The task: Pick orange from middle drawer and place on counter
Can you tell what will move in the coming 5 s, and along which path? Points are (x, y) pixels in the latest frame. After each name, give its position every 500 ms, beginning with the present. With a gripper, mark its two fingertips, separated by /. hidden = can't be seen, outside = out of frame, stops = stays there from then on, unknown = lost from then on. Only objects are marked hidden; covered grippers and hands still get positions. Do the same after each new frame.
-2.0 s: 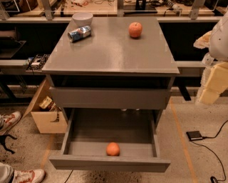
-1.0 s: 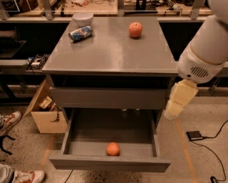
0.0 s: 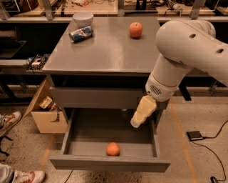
robot gripper: (134, 126)/(165, 96) (129, 128)/(161, 102) (119, 132)/(156, 114) (114, 134)/(152, 126) (110, 134)/(147, 132) (108, 132)/(144, 133) (105, 135)/(141, 135) (102, 142)/(137, 143) (99, 146)/(133, 148) (96, 148)/(130, 149) (95, 150)/(128, 152)

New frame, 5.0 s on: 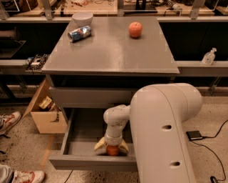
orange: (113, 149) (112, 150) (114, 150) (117, 147) (121, 143) (123, 139) (124, 138) (130, 133) (142, 126) (152, 120) (154, 115)
robot gripper: (95, 150)/(128, 152) (102, 152)/(122, 153) (105, 153)/(122, 153) (109, 149)/(126, 149) (112, 144)/(130, 145) (114, 140)/(132, 141) (115, 139)/(133, 140) (121, 135)/(136, 134) (132, 128)/(142, 125) (142, 122)/(146, 118) (144, 117)/(147, 112)

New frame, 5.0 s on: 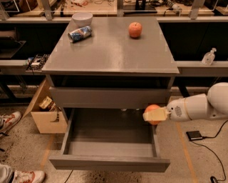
orange: (154, 115) (155, 96) (153, 78) (148, 63) (141, 51) (138, 48) (136, 47) (134, 49) (133, 50) stops
robot gripper: (144, 117)/(147, 112) (144, 101)/(149, 93) (141, 84)/(146, 74) (136, 68)/(142, 59) (129, 56)/(136, 48) (126, 52)/(134, 44) (125, 51)/(133, 43) (124, 52)/(131, 45) (123, 53)/(131, 46) (122, 53)/(130, 46) (121, 54)/(130, 45)

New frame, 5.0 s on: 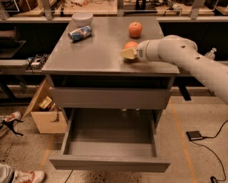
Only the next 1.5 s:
robot gripper: (121, 54)/(130, 45) (117, 52)/(139, 42) (126, 48)/(149, 40) (135, 45)/(157, 39)

